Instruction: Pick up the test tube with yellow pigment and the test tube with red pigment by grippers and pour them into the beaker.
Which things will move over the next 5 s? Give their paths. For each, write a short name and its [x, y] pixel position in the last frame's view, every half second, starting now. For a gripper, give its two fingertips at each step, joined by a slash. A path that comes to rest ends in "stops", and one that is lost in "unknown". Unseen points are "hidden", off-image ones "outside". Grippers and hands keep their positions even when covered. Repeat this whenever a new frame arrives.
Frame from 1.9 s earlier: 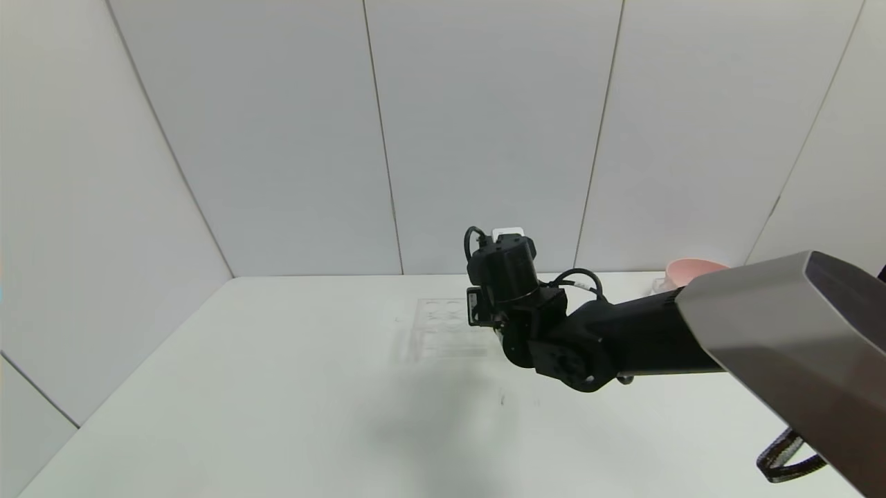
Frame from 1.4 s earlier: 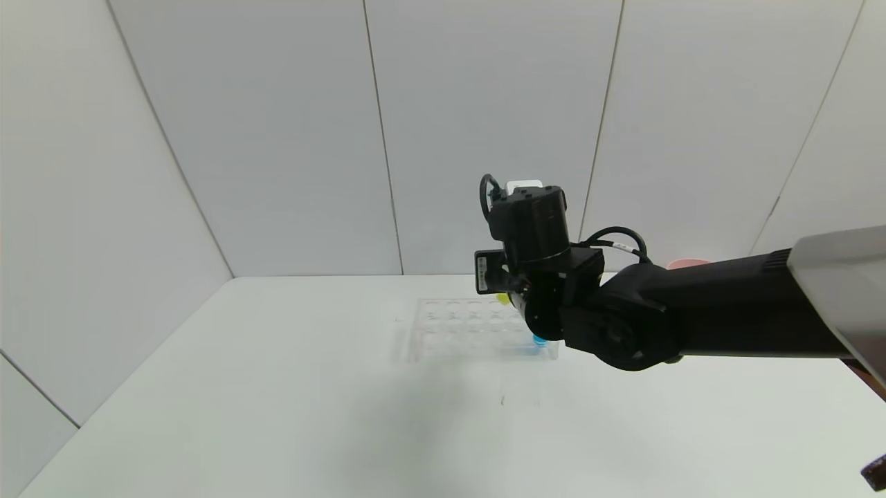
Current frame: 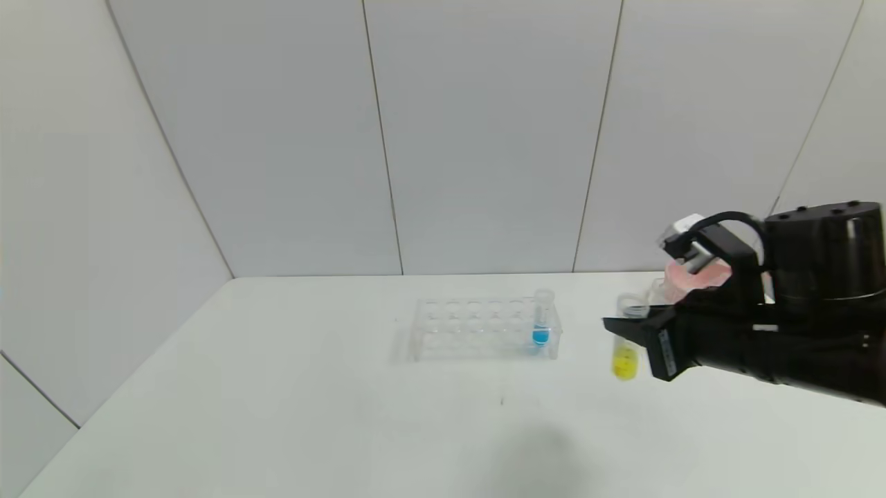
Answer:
test tube with yellow pigment: [627, 338] [724, 332] [791, 320] [777, 298] [756, 289] [738, 282] [741, 272] [738, 268] stops
robot's right gripper: [612, 322]/[627, 314] [739, 319]/[750, 310] [776, 313]/[784, 302] [752, 288]/[758, 277] [730, 287]/[733, 275] [718, 284]/[720, 271] [723, 278]/[723, 263] [721, 275]/[721, 260] stops

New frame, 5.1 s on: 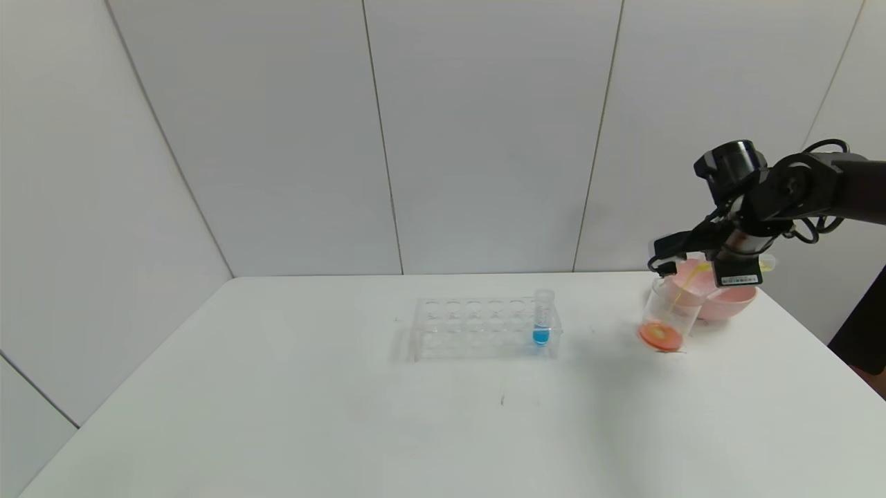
test tube with yellow pigment: [738, 264] [744, 259] [747, 251] [751, 246] [763, 258] [795, 298] [804, 298] [769, 268] [726, 254] [714, 263] [712, 278]
robot's right gripper: [719, 272]/[716, 257] [725, 269]/[721, 254] [730, 264]/[725, 249] [727, 259]/[722, 244] [735, 261]/[737, 246] [773, 291]/[781, 280] [793, 288]/[807, 284] [761, 249]/[778, 249] [717, 230]/[733, 232] [705, 242]/[720, 244] [701, 243]/[732, 247]

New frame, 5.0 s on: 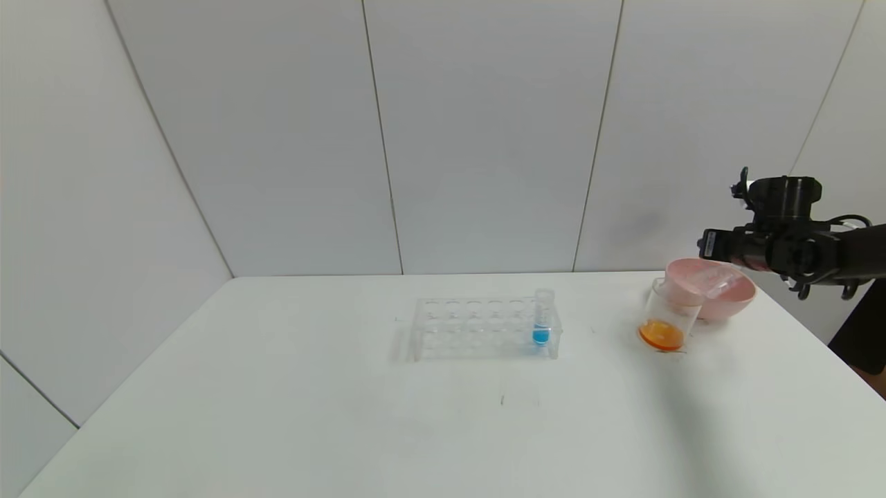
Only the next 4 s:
robot's right gripper: [701, 243]/[732, 247] [689, 234]/[735, 240] [637, 230]/[691, 235] [671, 222]/[741, 226] [846, 257]/outside outside outside stops

